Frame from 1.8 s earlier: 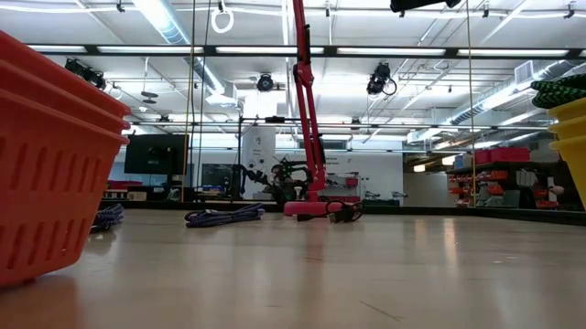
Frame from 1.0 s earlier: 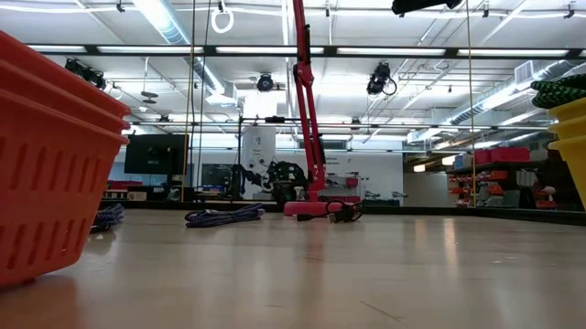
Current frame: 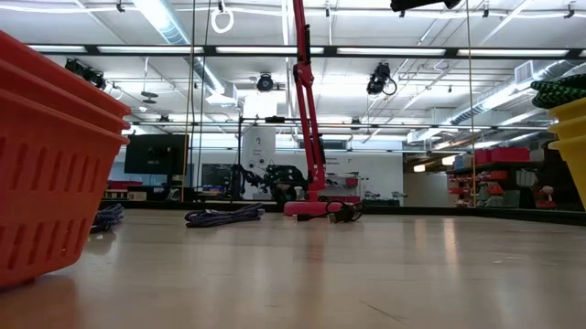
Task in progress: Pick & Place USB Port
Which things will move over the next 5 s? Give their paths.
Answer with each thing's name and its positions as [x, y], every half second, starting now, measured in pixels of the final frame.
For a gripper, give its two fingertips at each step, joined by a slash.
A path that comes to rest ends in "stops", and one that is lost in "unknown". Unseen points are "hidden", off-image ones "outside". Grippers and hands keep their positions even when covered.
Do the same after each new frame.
robot's left gripper: outside outside outside outside outside outside outside outside outside [276, 12]/[282, 10] [276, 12]/[281, 10]
robot's right gripper: [393, 6]/[393, 10] outside outside outside outside outside outside outside outside outside outside

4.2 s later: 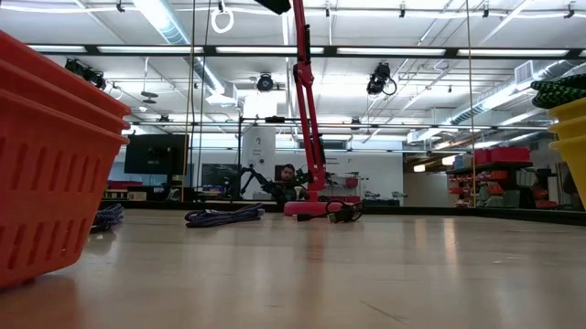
robot's left gripper: [280, 9]/[285, 6] [276, 12]/[281, 10] [275, 12]/[281, 9] [275, 13]/[281, 10] [275, 13]/[280, 10] [271, 17]/[276, 14] stops

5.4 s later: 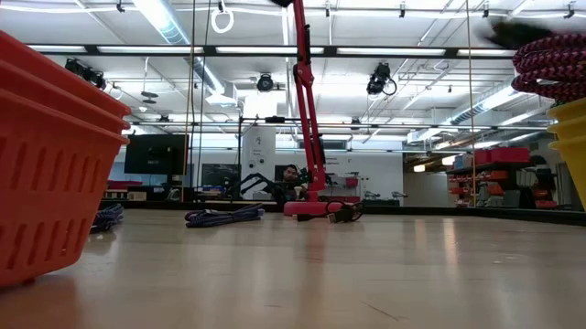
black coiled cable: hidden hidden hidden hidden hidden [286, 16] hidden hidden hidden [13, 2] [15, 19]
robot's left gripper: [284, 2]/outside outside outside outside outside outside outside outside outside outside outside

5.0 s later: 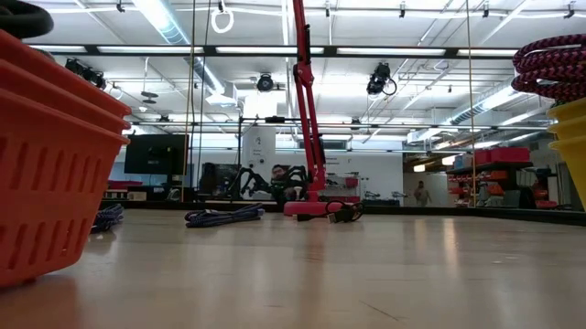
purple braided cable: [99, 219] [99, 219] [105, 221] [111, 222] [114, 221] [131, 217] [167, 145] [206, 56] [230, 3] hidden hidden
robot's left gripper: outside [3, 59]/[17, 58] [51, 151]/[71, 149] [98, 216]/[122, 205] [115, 222]/[139, 213] [118, 228]/[127, 225] [146, 204]/[148, 203] [225, 35]/[226, 33] outside outside outside
robot's right gripper: outside [427, 5]/[428, 7] [428, 9]/[428, 11] [428, 9]/[428, 10] [430, 10]/[430, 12] [430, 9]/[429, 11] [430, 9]/[429, 11] outside/[421, 2] outside outside outside

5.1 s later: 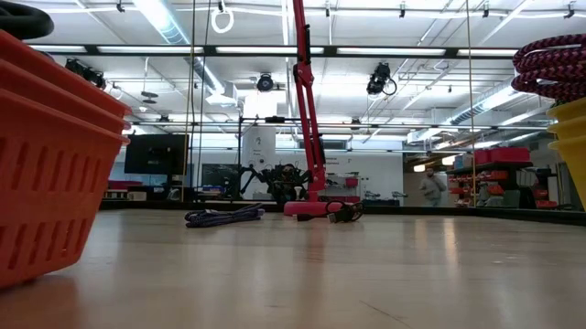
robot's left gripper: outside outside outside outside outside outside outside outside [237, 2]/outside [227, 110]/[236, 103] [216, 186]/[227, 183]
robot's right gripper: outside outside outside outside outside outside outside outside outside outside outside/[435, 5]

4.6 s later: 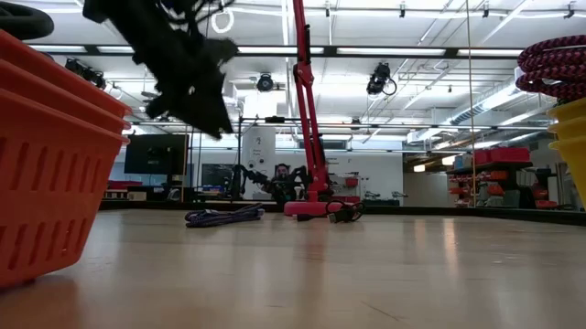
purple braided cable: [224, 217] [224, 217] [222, 216] [222, 215] [240, 170] [262, 103] hidden hidden hidden hidden hidden
robot's left gripper: [224, 130]/[234, 124] [219, 192]/[230, 188] [222, 208]/[234, 204] [225, 222]/[229, 222] [238, 189]/[240, 188] [286, 46]/[287, 43] outside outside outside outside outside
robot's right gripper: outside outside/[436, 6] outside/[436, 4] outside/[436, 4] outside/[436, 6] [418, 25]/[420, 31] outside outside outside outside outside

